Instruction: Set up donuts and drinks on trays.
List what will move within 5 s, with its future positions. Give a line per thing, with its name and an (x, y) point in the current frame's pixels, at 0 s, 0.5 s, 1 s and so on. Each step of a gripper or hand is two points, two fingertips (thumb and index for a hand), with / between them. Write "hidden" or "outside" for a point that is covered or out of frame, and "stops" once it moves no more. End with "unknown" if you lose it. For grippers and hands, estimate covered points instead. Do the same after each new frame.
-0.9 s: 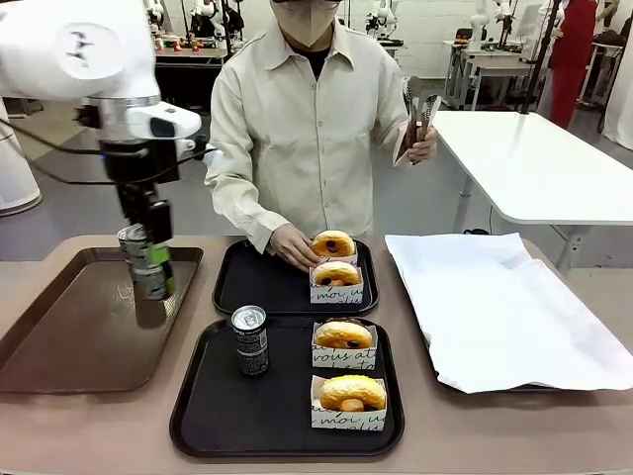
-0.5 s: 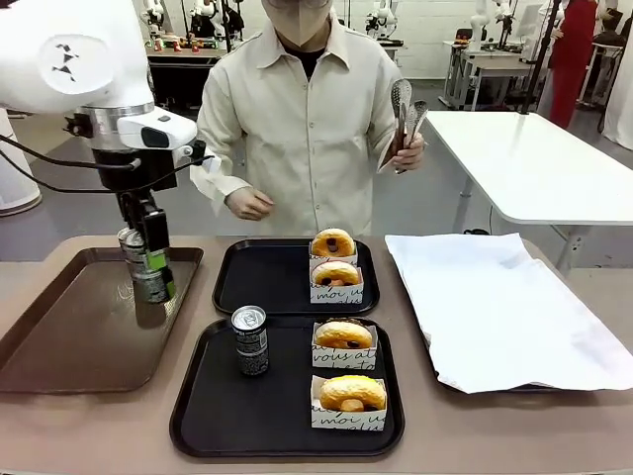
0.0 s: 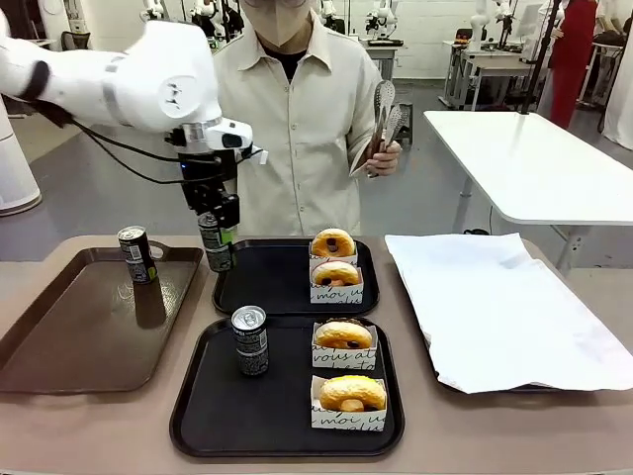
black drink can: (217, 242) (231, 251) (234, 261) stops
hand on the right: (386, 147)/(373, 156) (381, 149)/(369, 159) (384, 159)/(372, 168) (387, 164)/(375, 173) (390, 167)/(378, 177) (394, 171)/(381, 180) (392, 172)/(379, 182) (391, 173)/(377, 182) stops
robot's left gripper: (229, 242)/(212, 233) (243, 251)/(227, 243) (248, 263)/(227, 250) (250, 249)/(223, 234) (230, 241)/(197, 224) (204, 249)/(166, 234) (212, 247)/(175, 232) (165, 186)/(136, 208) (22, 174)/(30, 224) outside outside

